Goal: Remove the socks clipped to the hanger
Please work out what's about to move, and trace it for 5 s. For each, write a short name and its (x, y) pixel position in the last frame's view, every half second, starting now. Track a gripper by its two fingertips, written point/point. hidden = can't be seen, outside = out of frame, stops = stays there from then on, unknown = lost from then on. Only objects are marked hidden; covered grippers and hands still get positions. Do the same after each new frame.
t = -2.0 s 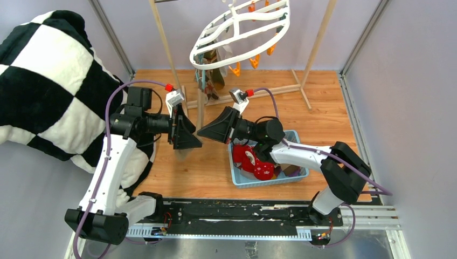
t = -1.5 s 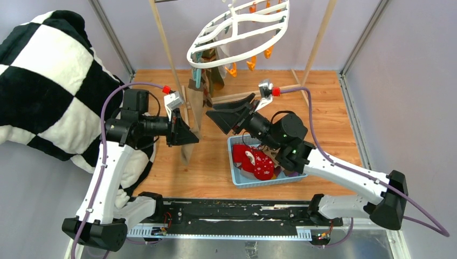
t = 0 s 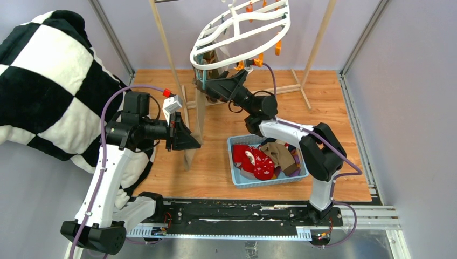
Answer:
white oval clip hanger: (241, 36) (242, 35) (243, 35) (240, 34) (236, 34) (234, 35) (231, 36) stops
tan sock: (196, 127) (195, 137) (194, 147) (193, 150) (192, 149) (203, 145) (214, 140) (239, 146) (267, 161) (271, 163) (271, 162)
argyle sock: (206, 82) (206, 85) (206, 87) (202, 86) (197, 82) (195, 78) (194, 74) (193, 70) stops
olive striped sock: (214, 72) (213, 73) (213, 73) (212, 72) (210, 71) (213, 70) (215, 69) (219, 68) stops
white sock: (225, 57) (224, 57) (224, 57) (226, 55) (229, 52) (237, 54) (245, 57) (253, 59) (256, 60) stops
left gripper: (201, 147)/(200, 145) (201, 148)/(200, 146) (201, 149)/(199, 147) (200, 148)/(198, 146) (199, 145)/(197, 142) (198, 138)/(192, 132) (198, 131)/(186, 120) (192, 123)/(175, 105) (180, 116)/(161, 94) (174, 116)/(155, 93) (170, 116)/(151, 92)
right gripper: (202, 87)/(204, 80) (200, 82)/(202, 76) (197, 76)/(200, 71) (197, 91)/(208, 82) (197, 121)/(224, 103) (204, 128)/(222, 116) (210, 136)/(219, 129) (233, 148)/(236, 145) (261, 155)/(266, 155) (270, 158)/(275, 161) (257, 148)/(263, 148)

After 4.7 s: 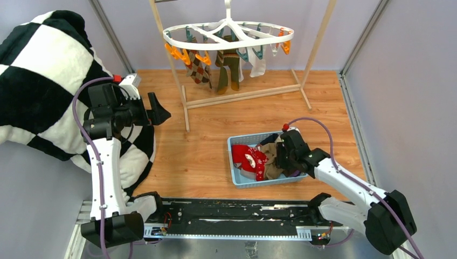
white oval clip hanger: (228, 36) (228, 36) (228, 36) (228, 36) (228, 36) (231, 37) (242, 36) (239, 37) (247, 35) (244, 36) (243, 37)
argyle sock: (193, 68) (193, 68) (193, 68) (193, 69) (193, 72) (192, 83) (195, 106) (221, 113) (213, 114) (208, 114) (205, 116)
argyle sock: (204, 69) (204, 69) (204, 69) (204, 69) (204, 69) (204, 71) (209, 85) (207, 86) (203, 89) (200, 87) (200, 85)
olive striped sock: (222, 67) (222, 67) (222, 67) (222, 67) (222, 67) (220, 68) (220, 77) (190, 83) (202, 84) (197, 84) (195, 84)
white sock: (256, 61) (256, 61) (256, 61) (256, 61) (257, 61) (256, 61) (246, 69) (174, 62) hidden (188, 64) (188, 66)
left gripper: (171, 116)/(152, 92) (169, 116)/(151, 92) (167, 116)/(149, 92) (166, 117)/(149, 93) (166, 118)/(149, 94) (165, 123)/(147, 100) (165, 129)/(147, 108) (172, 131)/(148, 111) (183, 143)/(173, 126) (195, 149)/(189, 129) (201, 150)/(196, 135)
right gripper: (276, 163)/(280, 166) (240, 134)/(247, 132) (205, 105)/(215, 98) (186, 83)/(195, 76) (192, 79)/(196, 76) (190, 92)/(192, 89) (186, 117)/(188, 114) (213, 123)/(215, 121) (207, 132)/(208, 130) (200, 130)/(202, 128) (195, 129)/(197, 127)

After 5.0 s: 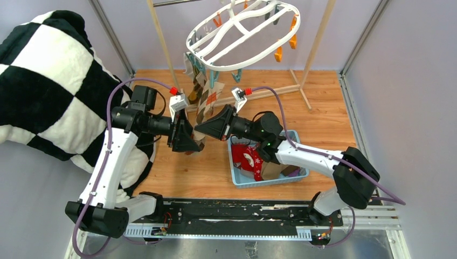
argyle sock: (205, 117) (205, 114) (204, 114) (204, 113) (203, 114) (203, 116) (197, 144) (196, 145) (196, 141) (193, 144) (228, 135)
argyle sock: (201, 85) hidden hidden hidden hidden hidden (206, 89) (206, 90) stops
left gripper: (201, 150)/(196, 136) (203, 141)/(201, 137) (203, 142)/(202, 139) (204, 142)/(202, 140) (203, 144)/(201, 141) (202, 147)/(201, 144) (201, 148)/(200, 145) (201, 148)/(200, 145) (201, 143)/(199, 141) (202, 139)/(199, 132) (198, 139)/(187, 121)
right gripper: (195, 129)/(196, 127) (208, 111)/(218, 104) (205, 89)/(218, 82) (201, 80)/(214, 74) (203, 74)/(209, 71) (205, 74)/(210, 71) (204, 77)/(213, 73) (212, 115)/(219, 108) (201, 147)/(209, 135) (194, 148)/(197, 144) (226, 139)/(228, 137)

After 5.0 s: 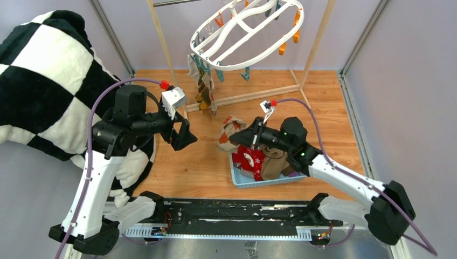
argyle sock: (231, 134) (254, 161) (254, 164) stops
argyle sock: (210, 91) (210, 91) (210, 91) (210, 91) (210, 91) (210, 93) (209, 103) (208, 113) (206, 115) (203, 119) (199, 122)
white sock: (193, 67) (193, 67) (193, 67) (193, 67) (193, 67) (193, 68) (194, 73) (195, 77) (191, 78) (188, 79) (187, 79)
left gripper: (197, 140)/(186, 120) (187, 132)/(178, 113) (178, 126)/(169, 105) (176, 128)/(166, 106) (178, 131)/(168, 108) (180, 133)/(168, 111) (187, 134)/(174, 116) (194, 136)/(183, 122) (202, 139)/(191, 119) (206, 138)/(200, 123) (206, 135)/(204, 131)
right gripper: (229, 139)/(231, 136) (256, 163)/(260, 160) (255, 151)/(263, 153) (246, 157)/(254, 161) (227, 131)/(239, 141) (210, 119)/(217, 115) (209, 120)/(213, 116) (208, 120)/(209, 118) (207, 123)/(208, 121) (206, 125)/(207, 123) (205, 118)/(212, 112)

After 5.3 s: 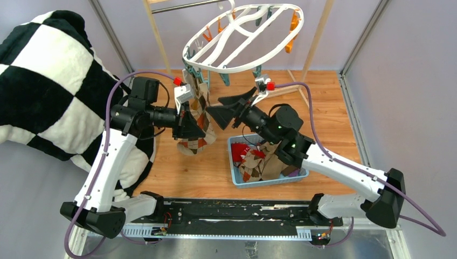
white oval clip hanger: (243, 39) (243, 36) (241, 31) (231, 29) (221, 28) (228, 27) (230, 28) (228, 31) (230, 33) stops
argyle sock: (199, 122) (199, 121) (200, 120) (200, 120) (199, 120) (193, 134) (191, 135) (194, 136) (216, 141) (258, 146) (259, 152)
white sock: (186, 79) (187, 78) (187, 78) (179, 77) (171, 78) (179, 78) (179, 76) (175, 72) (178, 70) stops
left gripper: (206, 135)/(204, 132) (207, 135)/(206, 132) (208, 134)/(206, 131) (207, 133)/(206, 130) (205, 134)/(204, 131) (202, 135)/(200, 133) (201, 137)/(199, 134) (202, 140)/(199, 134) (201, 146)/(193, 124) (188, 135)/(183, 118) (178, 127)/(172, 107)
right gripper: (206, 109)/(218, 99) (197, 96)/(209, 88) (198, 77)/(209, 73) (200, 70)/(210, 69) (202, 70)/(208, 68) (203, 81)/(216, 76) (207, 120)/(215, 109) (209, 137)/(211, 129) (219, 132)/(221, 130) (262, 142)/(265, 140) (270, 141)/(280, 146)

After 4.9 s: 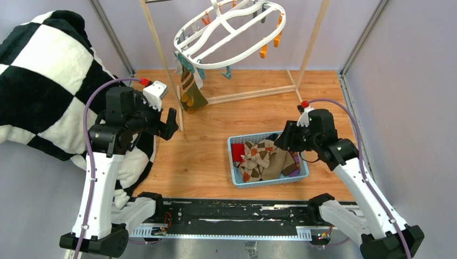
olive striped sock: (191, 90) (191, 90) (192, 90) (192, 89) (192, 92) (195, 105) (197, 108) (196, 115) (196, 116) (194, 116) (192, 113)
white sock: (179, 67) (178, 67) (177, 69) (177, 72) (177, 74) (176, 75) (178, 81) (181, 86) (179, 86) (177, 82) (176, 75)
left gripper: (178, 127)/(173, 108) (176, 123)/(169, 102) (171, 121)/(163, 98) (168, 120)/(159, 96) (169, 120)/(158, 97) (181, 129)/(166, 107) (194, 143)/(182, 128) (195, 144)/(190, 135) (196, 143)/(194, 141) stops
right gripper: (274, 144)/(281, 147) (257, 155)/(265, 158) (229, 136)/(239, 146) (208, 115)/(215, 122) (195, 103)/(199, 101) (196, 110)/(198, 108) (195, 122)/(196, 120) (194, 123)/(198, 118) (192, 111)/(203, 102) (183, 95)/(196, 86) (178, 85)/(192, 77)

